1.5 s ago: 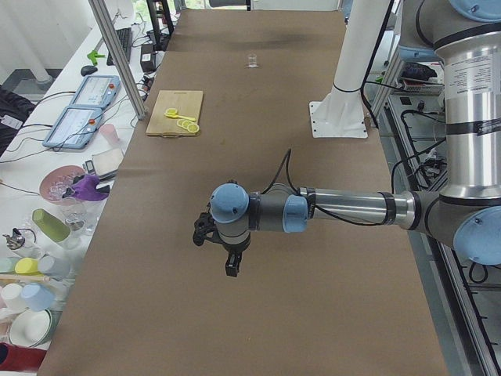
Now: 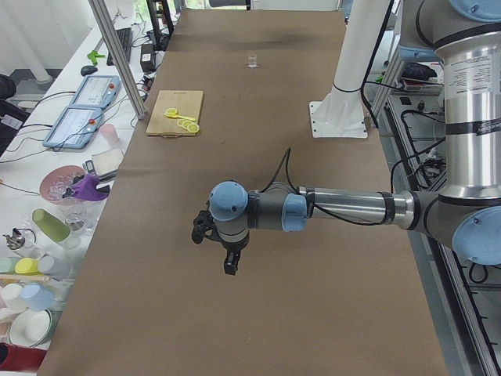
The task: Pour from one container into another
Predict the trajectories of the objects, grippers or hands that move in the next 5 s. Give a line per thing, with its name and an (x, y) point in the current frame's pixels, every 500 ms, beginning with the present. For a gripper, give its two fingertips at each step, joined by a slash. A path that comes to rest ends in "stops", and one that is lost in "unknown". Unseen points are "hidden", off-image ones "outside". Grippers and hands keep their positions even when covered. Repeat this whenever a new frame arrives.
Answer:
robot's left gripper: (235, 269)/(242, 241) (233, 267)/(240, 239) (231, 264)/(239, 236) (230, 263)/(238, 236) (228, 265)/(234, 237) (221, 259)/(228, 232) (209, 245)/(217, 218) (193, 228)/(202, 202) (190, 209)/(198, 184) (190, 191)/(198, 168) (194, 174)/(200, 154)
robot's right gripper: (249, 13)/(248, 6) (248, 12)/(247, 5) (247, 12)/(246, 5) (247, 13)/(245, 6) (248, 13)/(244, 6) (249, 17)/(242, 10) (250, 24)/(242, 18) (248, 26)/(242, 21) (250, 33)/(243, 29) (250, 34)/(243, 30) (250, 41)/(244, 37)

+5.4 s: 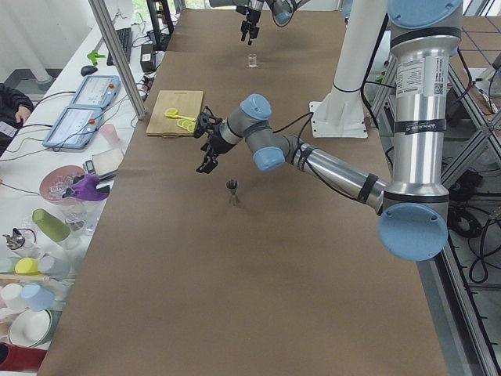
robot's left gripper: (198, 171)/(202, 152) (199, 174)/(203, 154) (195, 175)/(201, 156) (195, 178)/(200, 158) (206, 182)/(208, 162) (218, 181)/(220, 161) (233, 179)/(235, 160) (239, 184)/(241, 165) (239, 188)/(240, 170) stops
robot's right gripper: (249, 46)/(243, 43) (253, 55)/(245, 50) (253, 59)/(245, 54) (255, 61)/(247, 55) (256, 63)/(248, 57) (256, 66)/(248, 61) (256, 68)/(248, 62) stops

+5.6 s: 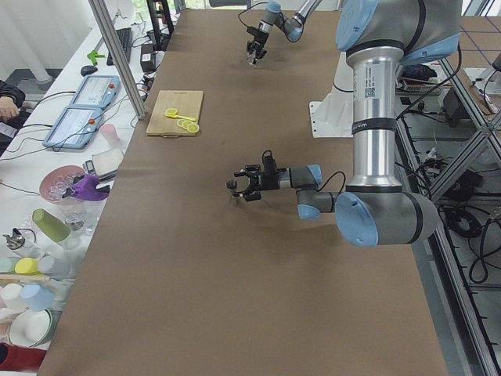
small clear glass cup: (251, 58) (245, 58) (239, 59) stops
robot's left gripper: (233, 194)/(234, 176) (232, 196)/(233, 179) (232, 199)/(233, 181) (232, 201)/(233, 183) (229, 200)/(230, 182) (228, 200)/(228, 183) (226, 198)/(226, 186) (225, 196)/(225, 188) (225, 198)/(225, 189) stops
robot's right gripper: (254, 66)/(248, 63) (251, 64)/(245, 62) (243, 68)/(237, 64) (240, 67)/(232, 64) (239, 64)/(232, 61) (241, 65)/(234, 62) stops

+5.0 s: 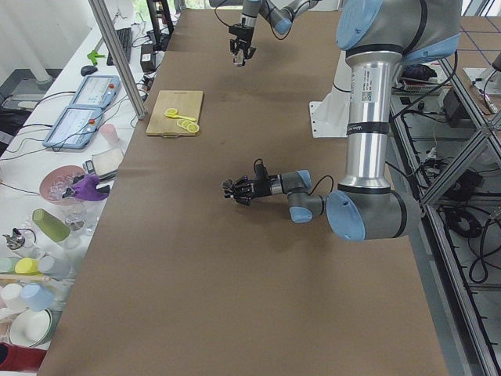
steel jigger: (231, 191) (231, 183) (232, 174) (232, 156) (232, 137) (232, 119) (231, 108) (230, 97) (230, 88) (234, 84) (237, 80)
robot's left gripper: (225, 196)/(225, 192) (225, 191)/(225, 188) (225, 180)/(226, 176) (227, 162)/(228, 159) (229, 145)/(230, 142) (225, 124)/(227, 122) (222, 110)/(225, 109) (223, 100)/(227, 99) (226, 91)/(230, 90) (227, 85)/(231, 85) (235, 82)/(239, 82)

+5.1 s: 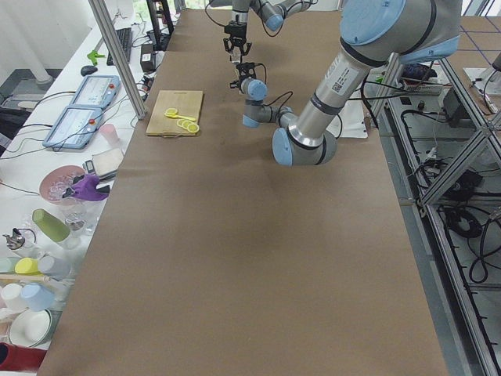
small clear glass cup: (236, 56) (237, 57) (238, 58) (242, 58) (246, 58) (247, 58) (249, 59) stops
robot's right gripper: (241, 65)/(233, 63) (239, 65)/(231, 64) (244, 66)/(235, 65) (248, 66)/(239, 66) (252, 66)/(244, 66) (255, 67)/(247, 67) (256, 66)/(248, 67) (257, 66)/(248, 66) (258, 65)/(250, 65) stops

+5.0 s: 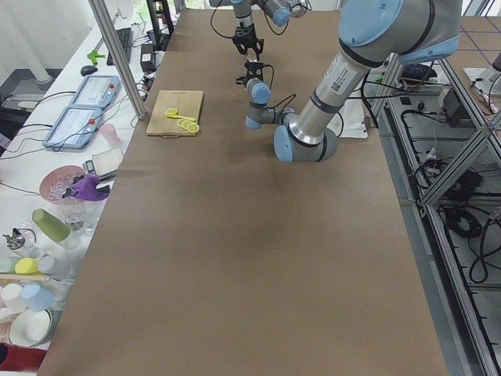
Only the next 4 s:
small clear glass cup: (251, 56) (251, 56) (250, 56) (249, 56) (248, 56) (248, 54) (248, 51) (246, 46) (245, 41)
robot's right gripper: (259, 63)/(250, 63) (258, 62)/(249, 62) (256, 63)/(248, 63) (256, 63)/(247, 64) (256, 62)/(247, 62) (256, 58)/(248, 58) (254, 58)/(246, 57) (252, 52)/(243, 51) (250, 49)/(242, 48)

